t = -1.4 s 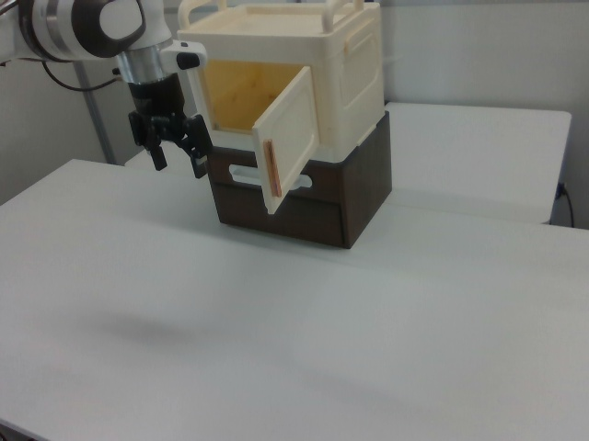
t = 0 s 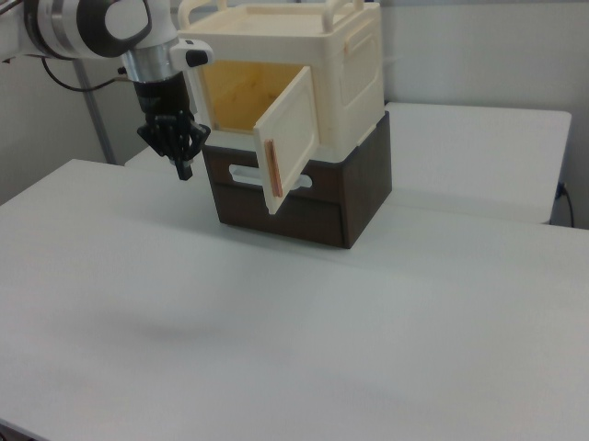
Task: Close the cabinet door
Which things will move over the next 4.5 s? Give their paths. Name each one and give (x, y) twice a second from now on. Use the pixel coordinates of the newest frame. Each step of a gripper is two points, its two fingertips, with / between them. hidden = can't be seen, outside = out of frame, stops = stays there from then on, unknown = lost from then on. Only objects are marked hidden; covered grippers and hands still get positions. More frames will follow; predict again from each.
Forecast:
cream cabinet door: (287, 137) (287, 137) (287, 137) (287, 137) (287, 137) (270, 123) (250, 107) (260, 100) stops
gripper: (188, 179)/(187, 179) (197, 125)/(197, 125) (253, 71)/(253, 71) (302, 99)/(301, 99) (282, 120)/(282, 120) (247, 119)/(246, 119) (245, 86)/(245, 86) (251, 85)/(251, 85) (229, 141)/(228, 141) (186, 171)/(185, 171)

